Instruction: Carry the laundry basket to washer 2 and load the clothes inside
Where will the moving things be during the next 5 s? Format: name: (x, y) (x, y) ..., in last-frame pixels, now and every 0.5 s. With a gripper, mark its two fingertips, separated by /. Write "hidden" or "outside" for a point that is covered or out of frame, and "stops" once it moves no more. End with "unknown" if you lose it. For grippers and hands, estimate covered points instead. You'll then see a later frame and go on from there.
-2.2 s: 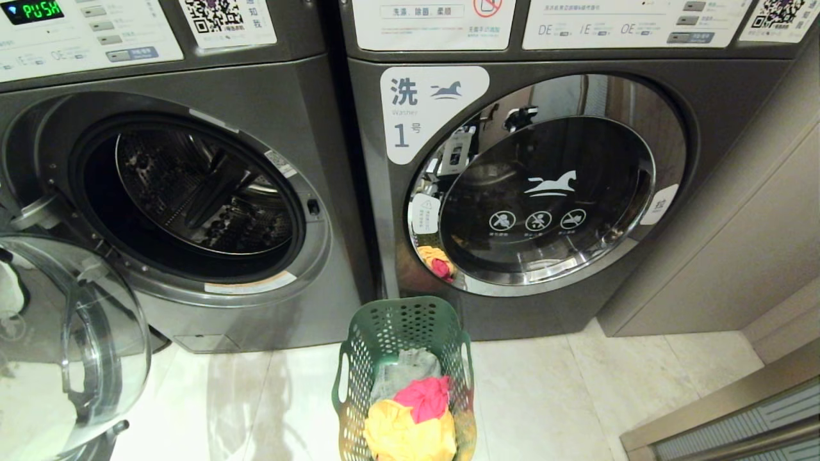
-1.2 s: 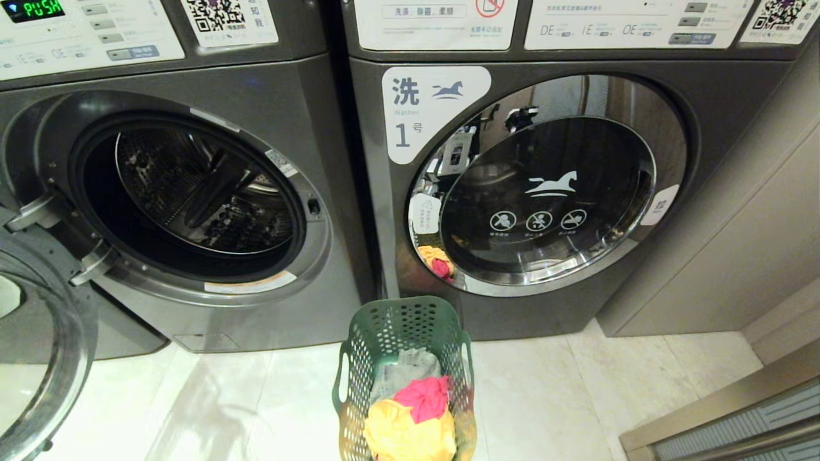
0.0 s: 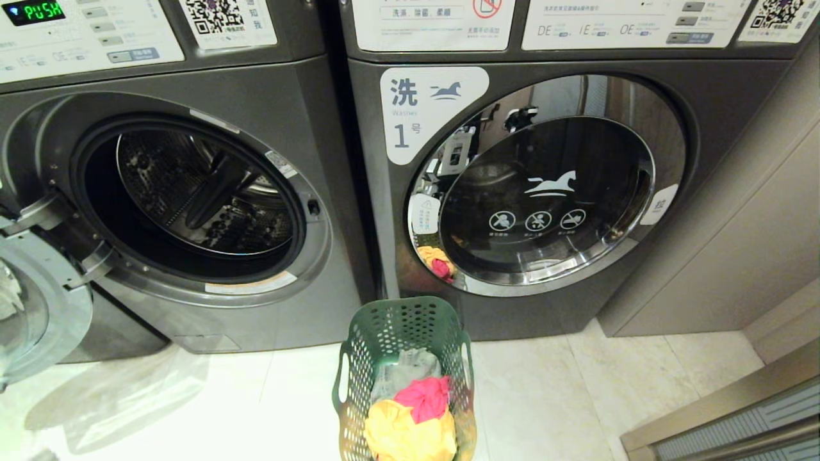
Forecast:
round glass washer door: (0, 318) (0, 318) (0, 318) (3, 316) (13, 313) (31, 311) (33, 309) (33, 309) (21, 305) (7, 301) (0, 295)
pink-red garment: (423, 398) (423, 398) (423, 398) (439, 398) (466, 398) (493, 398) (495, 398) (495, 398) (497, 385) (500, 370) (502, 355)
yellow garment: (409, 434) (409, 434) (410, 434) (427, 434) (455, 434) (484, 435) (486, 435) (486, 435) (488, 423) (491, 409) (492, 394)
green laundry basket: (405, 391) (405, 391) (405, 391) (426, 391) (462, 391) (499, 391) (501, 391) (501, 391) (505, 380) (510, 368) (515, 356)
robot's left gripper: (45, 452)/(49, 452) outside outside stops

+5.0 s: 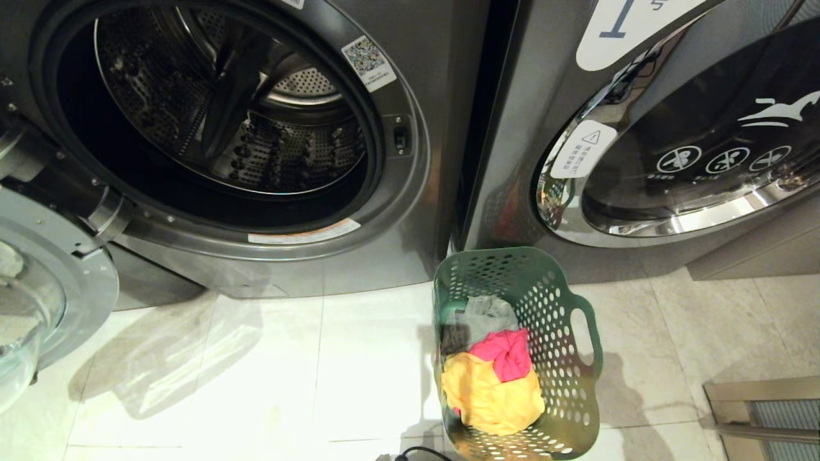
pink-red garment: (502, 355) (503, 350) (504, 349) (506, 343) (509, 334) stops
yellow garment: (492, 394) (493, 390) (493, 389) (494, 383) (496, 374) stops
green laundry basket: (515, 356) (519, 352) (519, 352) (521, 348) (525, 342) stops
robot's right gripper: outside (685, 459)/(687, 457) outside outside/(599, 460) (566, 429)/(568, 428) (515, 404)/(537, 391) (487, 372)/(523, 355) (480, 345)/(519, 329) (484, 325)/(523, 313) (480, 312)/(519, 302) (498, 328)/(518, 322)

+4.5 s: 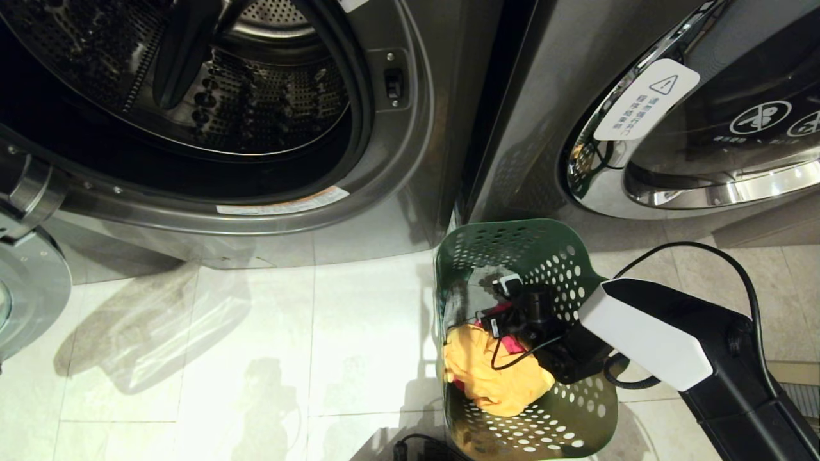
pink-red garment: (509, 330) (511, 336) (511, 332) (511, 327) (514, 316) (531, 288) (593, 268) (667, 251) (730, 241) (730, 268) (729, 290)
yellow garment: (497, 370) (496, 374) (495, 374) (495, 375) (496, 368) (497, 342) (536, 334) (585, 330) (628, 330) (626, 358) (624, 383)
green laundry basket: (525, 341) (525, 341) (529, 345) (533, 350) (534, 351) (534, 351) (534, 351) (534, 351) (534, 351) (530, 356) (525, 362)
robot's right gripper: (480, 313)/(519, 303) (500, 330)/(519, 324) (517, 335)/(519, 335) (505, 318)/(507, 318) (514, 310)/(516, 310) (539, 292)/(542, 291) (658, 278)/(661, 277) (808, 215)/(811, 215) outside outside outside

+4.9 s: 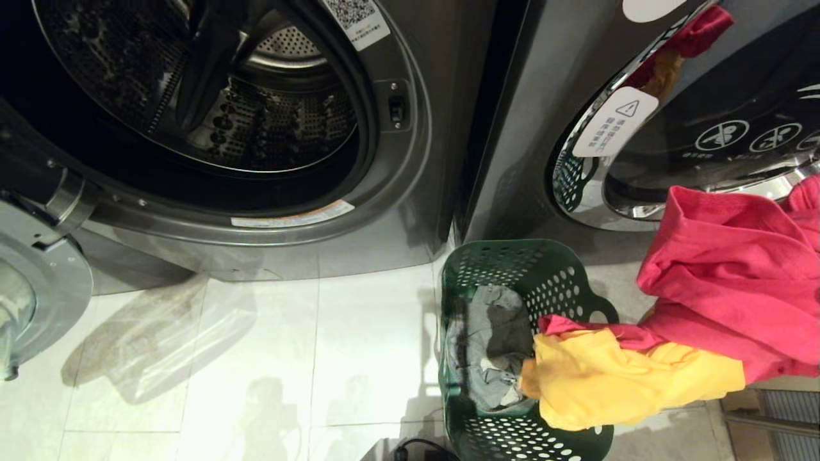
round glass washer door: (0, 297) (2, 299) (9, 302) (22, 305) (31, 307) (39, 309) (59, 309) (89, 312) (116, 314) (134, 315) (124, 312)
pink-red garment: (730, 288) (724, 296) (719, 309) (716, 328) (715, 342) (716, 347) (715, 352) (709, 354) (701, 340) (694, 341) (680, 326)
yellow garment: (625, 379) (619, 393) (617, 409) (621, 425) (627, 438) (638, 445) (640, 449) (623, 449) (609, 440) (603, 437) (602, 423)
green laundry basket: (527, 359) (520, 371) (515, 382) (510, 392) (507, 399) (515, 401) (541, 402) (580, 403) (617, 404) (639, 406) (646, 398)
robot's right gripper: outside (818, 287)/outside (793, 299)/(796, 296) (781, 315)/(783, 312) (777, 322)/(780, 319) (774, 329)/(777, 326) (769, 334)/(771, 331) (764, 334)/(767, 332) (744, 320)/(747, 317) (734, 323)/(737, 320) (708, 297)/(711, 295)

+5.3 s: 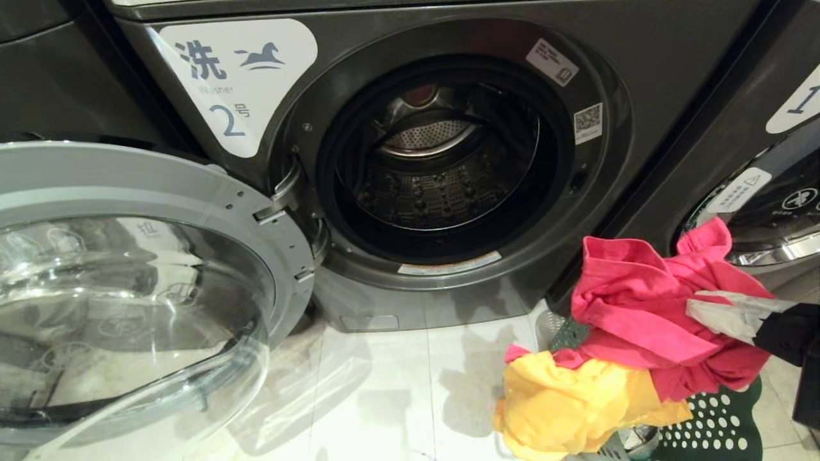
round glass washer door: (109, 307) (95, 303) stops
pink-red garment: (660, 314) (631, 285) (559, 248) (499, 194) (474, 161) (468, 154) (465, 165) (467, 168) (468, 166) (467, 167) (462, 171)
yellow garment: (580, 403) (560, 376) (508, 329) (462, 262) (442, 233) stops
robot's right gripper: (690, 298)/(693, 296) (669, 285)/(672, 283) (568, 230)/(571, 229) (501, 177)/(505, 176) (477, 115)/(480, 114) (461, 119)/(464, 119) (465, 147)/(467, 147) (476, 133)/(478, 133) (472, 135)/(474, 135) (468, 135)/(471, 135) (463, 141)/(466, 141)

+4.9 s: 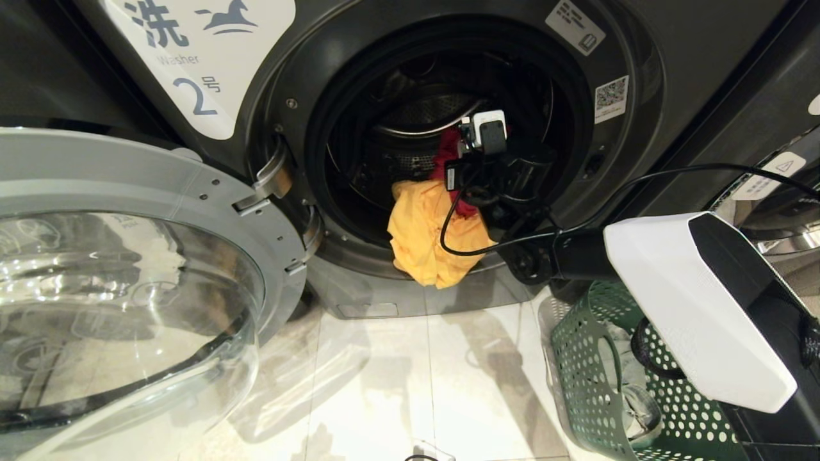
pink-red garment: (463, 170) (461, 174) (455, 178) (442, 182) (436, 181) stops
yellow garment: (437, 233) (436, 234) (436, 233) (438, 223) (438, 218) stops
robot's right gripper: (463, 141)/(466, 140) (462, 149)/(464, 149) (449, 149)/(471, 145) (431, 149)/(475, 141) (420, 195)/(471, 181) (425, 239)/(478, 218) (421, 264)/(473, 244) (420, 245)/(469, 229) (422, 248)/(468, 232) (423, 248)/(456, 236) (437, 240)/(439, 239)

